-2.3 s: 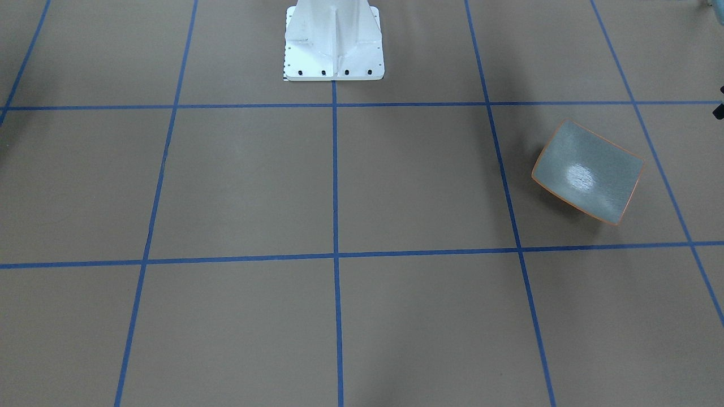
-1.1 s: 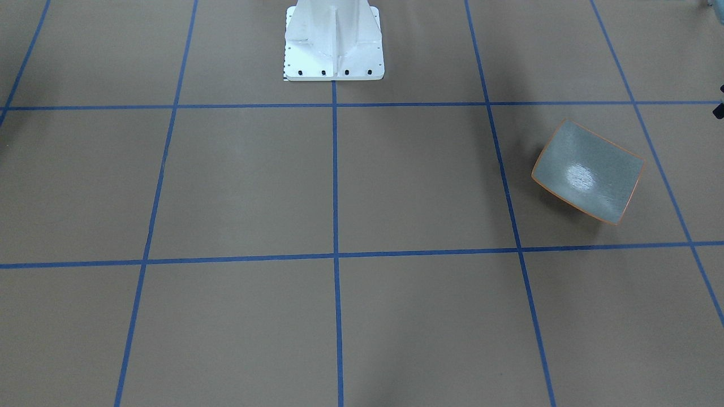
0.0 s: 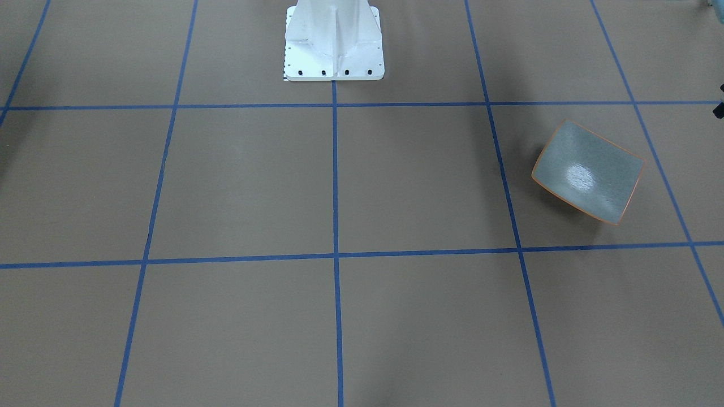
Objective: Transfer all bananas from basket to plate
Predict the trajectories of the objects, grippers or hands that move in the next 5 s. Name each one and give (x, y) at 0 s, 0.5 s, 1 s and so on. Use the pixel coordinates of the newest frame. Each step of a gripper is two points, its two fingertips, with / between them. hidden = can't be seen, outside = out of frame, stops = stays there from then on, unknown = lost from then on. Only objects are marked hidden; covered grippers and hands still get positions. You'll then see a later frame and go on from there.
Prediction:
yellow banana: hidden hidden hidden hidden (139, 219) (196, 208) (254, 182) (286, 150) (305, 115) (315, 84) (322, 64)
robot's left gripper: outside/(717, 117) outside/(717, 119) outside/(706, 130) (712, 160)/(677, 151) (675, 171)/(641, 163) (594, 174)/(562, 165) (525, 165)/(492, 150) (461, 135)/(430, 111) (417, 106)/(387, 75) (386, 81)/(361, 45) (363, 54)/(342, 15)
robot's right gripper: outside outside outside outside (102, 224)/(86, 225) (210, 207)/(196, 211) (270, 179)/(259, 186) (294, 146)/(286, 156) (309, 102)/(304, 115) (319, 72)/(317, 88) (322, 47)/(323, 65)

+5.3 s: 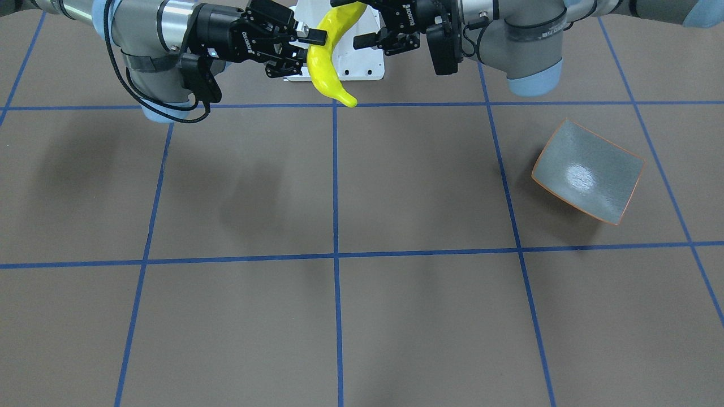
yellow banana: (326, 52) (325, 46) (324, 41) (325, 40) (326, 43) (337, 49) (433, 87) (529, 124) (581, 141) (628, 155) (634, 164)
robot's left gripper: (354, 43)/(334, 2) (349, 34)/outside (342, 30)/outside (335, 23)/outside (329, 14)/outside (334, 16)/outside (389, 49)/(383, 34) (506, 103)/(501, 93) (569, 125)/(562, 119) (601, 136)/(592, 133) (613, 144)/(601, 144)
robot's right gripper: (326, 40)/(328, 58) (321, 38)/(325, 57) (321, 27)/(326, 47) (321, 27)/(327, 47) (322, 26)/(328, 48) (302, 15)/(318, 63) (260, 57)/(272, 100) (215, 129)/(216, 162) (191, 180)/(180, 206) (157, 226)/(133, 244) (119, 251)/(83, 266)

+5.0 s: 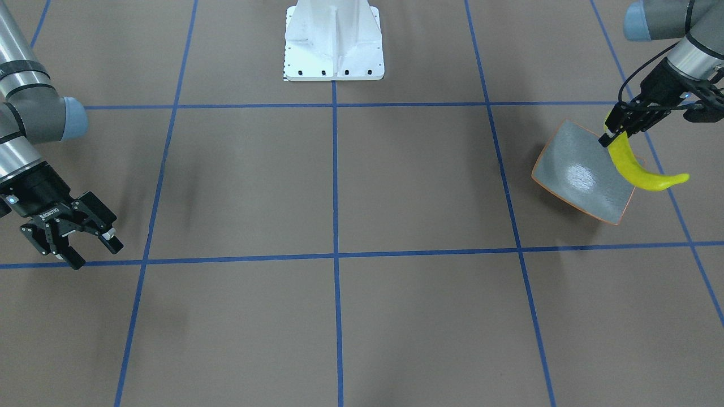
yellow banana: (635, 165) (617, 172) (608, 178) (600, 183) (594, 178) (589, 173) stops
robot's left gripper: (613, 145)/(601, 145) (600, 146)/(588, 148) (593, 157)/(580, 159) (588, 157)/(575, 159) (595, 153)/(567, 156) (609, 148)/(580, 147) (621, 151)/(592, 150) (624, 154)/(595, 152) (629, 154)/(600, 152) stops
robot's right gripper: (118, 251)/(82, 266) (115, 251)/(79, 267) (117, 250)/(81, 265) (118, 251)/(82, 266) (116, 253)/(80, 267) (29, 254)/outside outside outside outside outside outside

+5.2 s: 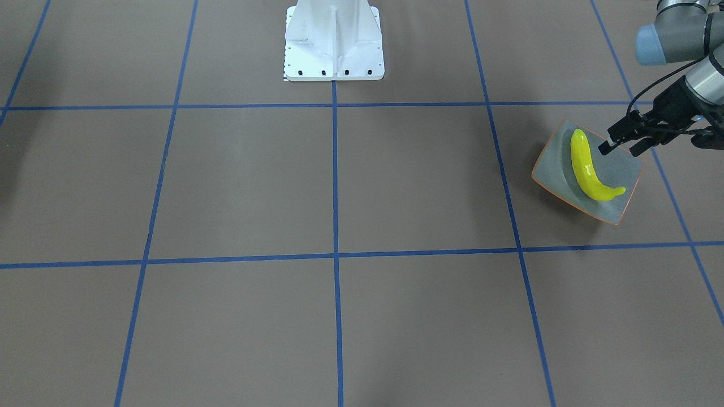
curved yellow banana: hidden hidden hidden hidden hidden hidden hidden hidden (19, 231) (70, 220) (161, 201)
robot's left gripper: (630, 154)/(601, 152) (629, 154)/(600, 151) (629, 152)/(600, 149) (629, 152)/(600, 148) (629, 152)/(600, 148) (629, 151)/(599, 147) (629, 151)/(599, 147) (621, 157)/(592, 154) (584, 175)/(558, 175) (495, 184)/(468, 181) (410, 175)/(382, 163)
robot's right gripper: outside outside outside outside outside outside outside outside outside (99, 204)/(82, 205) (208, 179)/(192, 181)

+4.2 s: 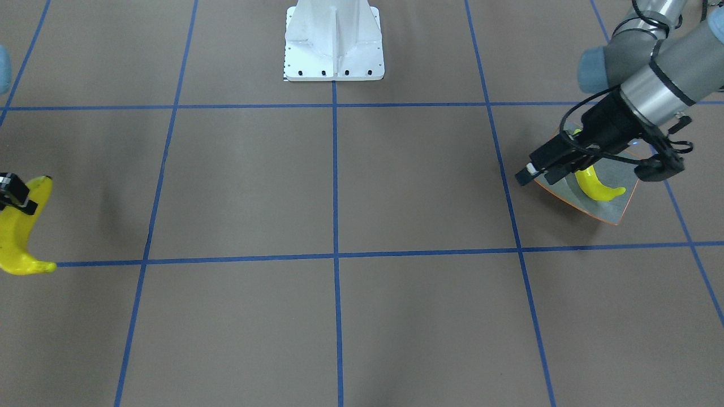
curved yellow banana: (19, 231) (111, 212) (203, 192) (273, 176) (286, 168) (298, 159) (305, 151) (308, 147) (310, 142) stops
robot's left gripper: (548, 181)/(522, 181) (450, 182)/(423, 176) (386, 170)/(359, 153) (350, 158)/(324, 136) (335, 160)/(309, 138) (328, 165)/(301, 143) (328, 167)/(301, 145) (325, 168)/(300, 149) (321, 169)/(299, 152) (313, 167)/(300, 157) (313, 166)/(302, 158)
robot's right gripper: (28, 209)/(11, 209) (153, 196)/(136, 197) (238, 167)/(221, 169) (283, 149)/(267, 151) (297, 142)/(280, 143) (308, 132)/(292, 134) (311, 127)/(295, 129) (314, 122)/(298, 125) (315, 118)/(299, 121) (317, 117)/(301, 120) (318, 113)/(291, 119)

